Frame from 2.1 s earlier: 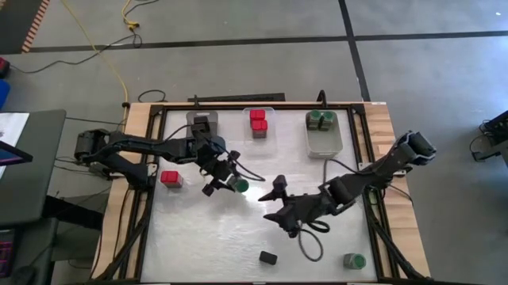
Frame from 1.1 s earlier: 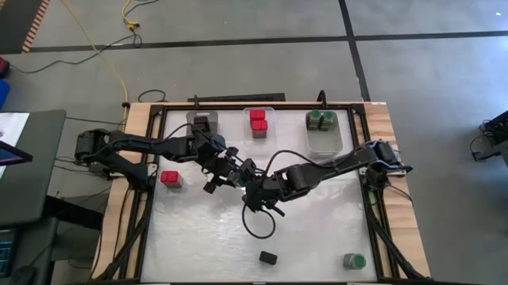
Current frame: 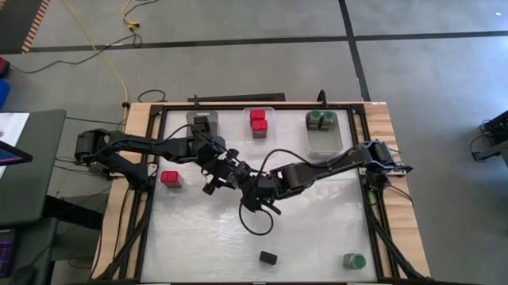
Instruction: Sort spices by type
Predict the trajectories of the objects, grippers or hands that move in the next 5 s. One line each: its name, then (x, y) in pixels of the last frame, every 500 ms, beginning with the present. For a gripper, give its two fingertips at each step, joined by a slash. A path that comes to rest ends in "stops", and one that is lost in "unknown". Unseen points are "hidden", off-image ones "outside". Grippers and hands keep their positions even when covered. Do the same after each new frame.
green-lidded spice jar: (237, 180) (237, 180) (237, 180) (238, 180) (254, 181) (281, 182) (309, 167) (326, 141) (327, 122) (325, 127) (326, 130)
robot's left gripper: (242, 179)/(236, 188) (242, 179)/(236, 188) (242, 179)/(236, 189) (243, 179)/(237, 190) (242, 176)/(235, 191) (239, 183)/(232, 197) stops
robot's right gripper: (247, 186)/(237, 176) (246, 188)/(237, 180) (245, 188)/(237, 180) (245, 188)/(238, 179) (257, 191)/(250, 181) (283, 194)/(279, 183) (313, 178)/(314, 165) (334, 145)/(338, 133) (335, 133)/(337, 121) (332, 137)/(332, 127) (330, 139)/(330, 129)

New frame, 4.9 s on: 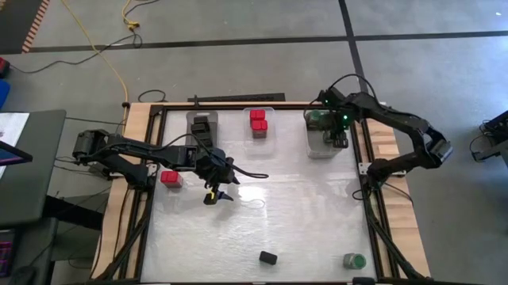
robot's right gripper: (331, 139)/(330, 129) (330, 141)/(329, 131) (330, 140)/(329, 130) (330, 141)/(329, 131) (330, 141)/(329, 130) (329, 140)/(329, 129) (329, 140)/(329, 129) (329, 139)/(329, 129) (329, 139)/(328, 127) (331, 134)/(331, 121) (332, 124)/(338, 111)

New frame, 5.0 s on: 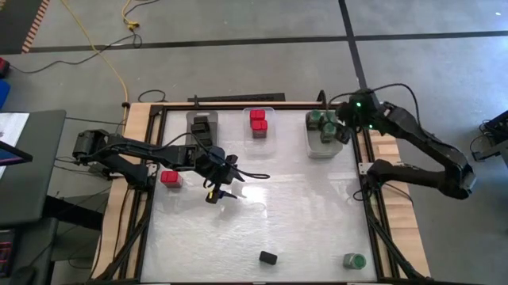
robot's left gripper: (244, 183)/(237, 198) (244, 183)/(238, 198) (244, 183)/(238, 198) (244, 176)/(242, 191) (248, 180)/(247, 197) (255, 192)/(254, 211) (269, 219)/(265, 238) (282, 244)/(276, 263) (279, 247)/(275, 266) (272, 248)/(269, 267) (271, 248)/(268, 267)
robot's right gripper: (332, 124)/(338, 111) (308, 131)/(316, 120) (296, 166)/(304, 156) (298, 192)/(305, 180) (301, 205)/(310, 193) (301, 199)/(308, 189) (302, 202)/(309, 191) (304, 208)/(310, 197) (306, 212)/(312, 201) stops

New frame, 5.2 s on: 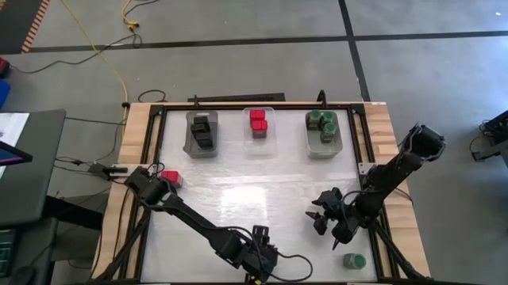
robot's left gripper: (271, 249)/(269, 266) (272, 253)/(271, 262) (268, 233)/(266, 239) (278, 189)/(277, 195) (267, 177)/(267, 184) (240, 175)/(241, 181) (206, 162)/(208, 169) (199, 144)/(201, 151) (200, 140)/(202, 146) stops
robot's right gripper: (305, 213)/(312, 202) (305, 213)/(312, 202) (305, 213)/(311, 203) (304, 214)/(311, 203) (302, 209)/(309, 199) (301, 207)/(308, 197) (300, 203)/(308, 194) (299, 199)/(308, 191) (299, 199)/(308, 190) (301, 196)/(309, 188) (302, 201)/(310, 192)

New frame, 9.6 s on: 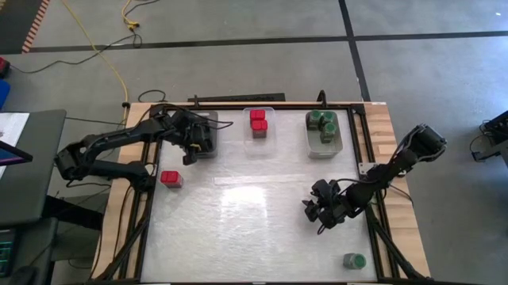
robot's left gripper: (203, 144)/(204, 150) (203, 144)/(203, 151) (203, 141)/(204, 151) (201, 138)/(202, 148) (194, 141)/(196, 152) (189, 163)/(191, 175) (196, 168)/(199, 180) (218, 183)/(218, 195) stops
robot's right gripper: (302, 201)/(310, 192) (302, 201)/(310, 193) (302, 201)/(310, 193) (302, 201)/(310, 193) (302, 201)/(310, 193) (301, 202)/(309, 193) (301, 201)/(309, 192) (320, 210)/(328, 199) (328, 229)/(333, 215) (318, 220)/(324, 205) (324, 208)/(332, 190)

